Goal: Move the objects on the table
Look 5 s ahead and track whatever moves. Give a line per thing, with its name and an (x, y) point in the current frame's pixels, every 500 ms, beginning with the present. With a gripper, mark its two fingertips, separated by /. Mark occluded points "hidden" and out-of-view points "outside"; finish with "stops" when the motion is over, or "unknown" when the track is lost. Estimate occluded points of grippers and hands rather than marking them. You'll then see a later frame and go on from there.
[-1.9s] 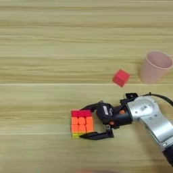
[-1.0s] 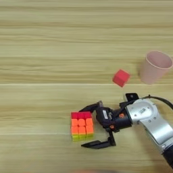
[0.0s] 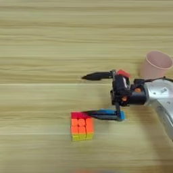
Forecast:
red cube block: (121, 78) (121, 78) (121, 78) (121, 78) (122, 78) (123, 77) (123, 77) (121, 72) (109, 72) (93, 86) (86, 99)
black robot gripper: (81, 112)/(82, 78) (96, 89)/(107, 67) (104, 82)/(120, 66) (107, 76)/(125, 63) (109, 77)/(126, 66) (112, 76)/(124, 68) (113, 75)/(123, 69) (111, 70)/(119, 64) (98, 71)/(105, 63) (82, 89)/(87, 78) (76, 103)/(79, 91)

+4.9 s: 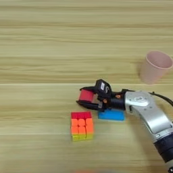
Rubik's cube: (82, 126) (82, 126) (81, 128) (80, 130) stops
red cube block: (86, 98) (85, 103) stops
black robot gripper: (76, 101)/(80, 89) (75, 107)/(78, 95) (74, 100)/(80, 82) (73, 92)/(83, 70) (93, 73)/(104, 49) (116, 77)/(125, 53) (125, 94)/(131, 70) (125, 107)/(129, 83) (124, 112)/(129, 88) (124, 109)/(127, 91) (124, 107)/(126, 92)

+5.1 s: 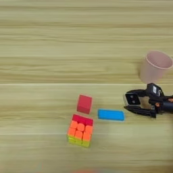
small black and silver camera: (132, 101) (129, 98) (121, 87) (109, 87) (105, 90) (101, 93) stops
black robot gripper: (124, 107)/(126, 93) (121, 105)/(124, 90) (112, 93)/(116, 78) (101, 92)/(105, 80) (96, 96)/(102, 82) (92, 100)/(99, 83) (92, 80)/(103, 62) (96, 76)/(107, 56) (104, 95)/(110, 71) (113, 114)/(113, 87) (117, 125)/(114, 98)

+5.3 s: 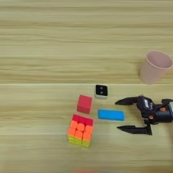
blue rectangular block: (111, 115) (111, 115) (110, 111) (110, 107) (117, 94) (123, 94) (128, 94) stops
black robot gripper: (117, 127)/(115, 104) (116, 121)/(114, 106) (115, 117)/(115, 105) (115, 113)/(115, 104) (122, 101)/(122, 92) (128, 100)/(129, 92) (132, 101)/(133, 91) (130, 102)/(133, 85) (130, 95)/(134, 72) (141, 76)/(148, 55) (152, 58)/(161, 39)

